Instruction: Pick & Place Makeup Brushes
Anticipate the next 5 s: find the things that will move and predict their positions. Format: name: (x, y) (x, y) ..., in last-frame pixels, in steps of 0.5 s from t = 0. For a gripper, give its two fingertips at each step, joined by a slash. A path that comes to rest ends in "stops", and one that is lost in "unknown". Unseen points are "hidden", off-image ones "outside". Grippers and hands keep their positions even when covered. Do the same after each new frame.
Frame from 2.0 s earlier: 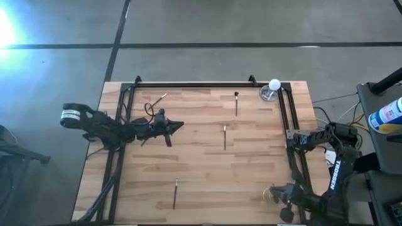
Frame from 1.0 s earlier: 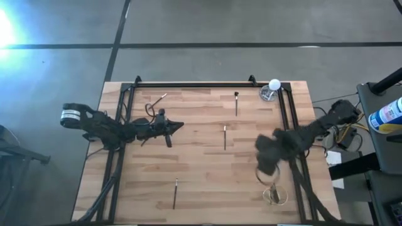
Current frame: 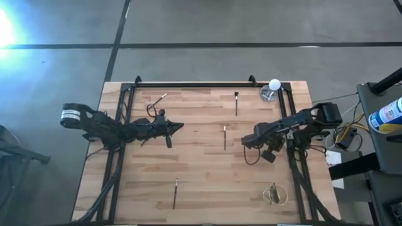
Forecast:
thin black makeup brush: (288, 159) (288, 159) (288, 159) (288, 159) (288, 159) (288, 159) (287, 160) (286, 161) (284, 162) (273, 161) (269, 162)
robot's right gripper: (281, 147)/(281, 147) (283, 144)/(283, 144) (286, 144)/(286, 144) (285, 148)/(285, 148) (287, 152)/(287, 152) (288, 152)/(288, 152) (282, 154)/(282, 154) (280, 152)/(280, 152) (289, 153)/(289, 153) (276, 155)/(276, 154) (267, 162)/(267, 161)

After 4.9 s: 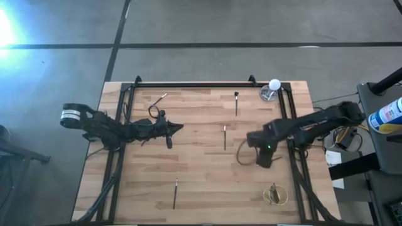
thin black makeup brush: (269, 161) (267, 166) (264, 170) (260, 165) (253, 158) (253, 162) (264, 181) (271, 193) stops
robot's right gripper: (264, 157)/(264, 156) (260, 167)/(260, 163) (260, 166)/(260, 165) (252, 161)/(252, 161) (240, 151)/(240, 151) (241, 150)/(241, 150) (258, 172)/(258, 172) (267, 187)/(267, 186) (269, 186)/(269, 186) (271, 189)/(272, 187) (264, 181)/(264, 180)

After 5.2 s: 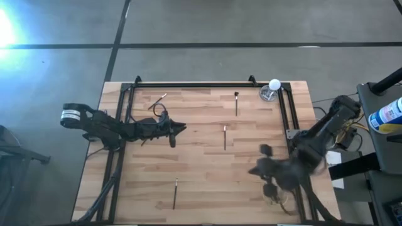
slim dark makeup brush: (149, 136) (149, 136) (149, 136) (149, 136) (149, 136) (151, 133) (170, 122) (177, 124) (181, 127) (182, 127) (197, 137)
robot's left gripper: (186, 125)/(187, 127) (183, 123)/(184, 124) (161, 124)/(161, 124) (156, 124)/(159, 125) (154, 125)/(156, 126) (158, 123)/(158, 123) (173, 108)/(173, 108) (179, 110)/(179, 110) (181, 117)/(181, 117) stops
robot's right gripper: (249, 173)/(249, 173) (224, 146)/(224, 146) (221, 143)/(221, 143) (218, 146)/(218, 146) (218, 146)/(218, 146) (218, 146)/(218, 146) (214, 141)/(214, 141) (195, 131)/(196, 128) (184, 124)/(185, 119) (181, 121)/(181, 120) (184, 127)/(184, 127)

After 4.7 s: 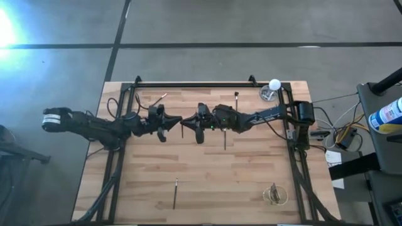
slim dark makeup brush: (182, 127) (207, 144) (232, 162) (252, 176) hidden hidden hidden hidden (276, 195) stops
robot's left gripper: (182, 117)/(182, 117) (182, 118)/(182, 120) (182, 120)/(183, 122) (183, 121)/(183, 124) (184, 126)/(184, 129) (184, 129)/(184, 132) (183, 127)/(184, 129) (190, 129)/(190, 129) (191, 124)/(191, 124) stops
robot's right gripper: (181, 122)/(181, 122) (191, 137)/(191, 136) (229, 146)/(229, 146) (252, 170)/(253, 170) (266, 185)/(266, 185) (272, 185)/(273, 184) (272, 188)/(274, 184) (237, 162)/(237, 162) (222, 130)/(222, 130) (225, 125)/(227, 124) (223, 126)/(225, 125)

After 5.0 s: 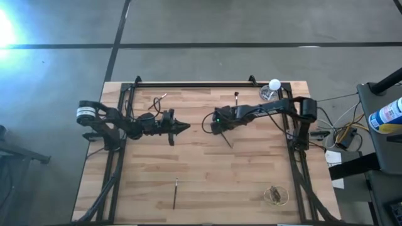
makeup brush with silver ferrule: (225, 138) (225, 139) (225, 139) (224, 138) (226, 139) (240, 152) (260, 172) (271, 187) (272, 193) stops
robot's left gripper: (191, 126)/(191, 126) (191, 126)/(191, 126) (188, 124)/(188, 124) (185, 120)/(185, 120) (182, 118)/(182, 118) (182, 118)/(182, 118) (183, 119)/(183, 119) (184, 119)/(184, 119) stops
robot's right gripper: (223, 126)/(225, 125) (214, 128)/(217, 126) (212, 136)/(214, 133) (212, 133)/(212, 133) (213, 129)/(213, 128) (232, 137)/(232, 137) (253, 167)/(253, 167) (265, 180)/(265, 180) (265, 185)/(265, 185) (267, 186)/(267, 185) (271, 189)/(272, 185)

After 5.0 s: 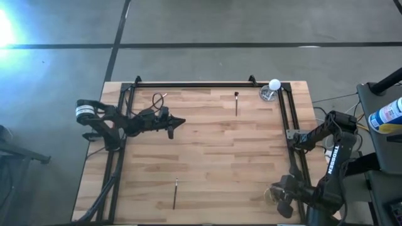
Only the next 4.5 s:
robot's right gripper: (271, 189)/(272, 185) (268, 189)/(271, 184) (266, 188)/(268, 183) (267, 186)/(267, 186) (268, 185)/(268, 185) (266, 188)/(269, 182) (266, 185)/(266, 184) (260, 183)/(260, 183) (264, 185)/(264, 184) (268, 190)/(270, 184)

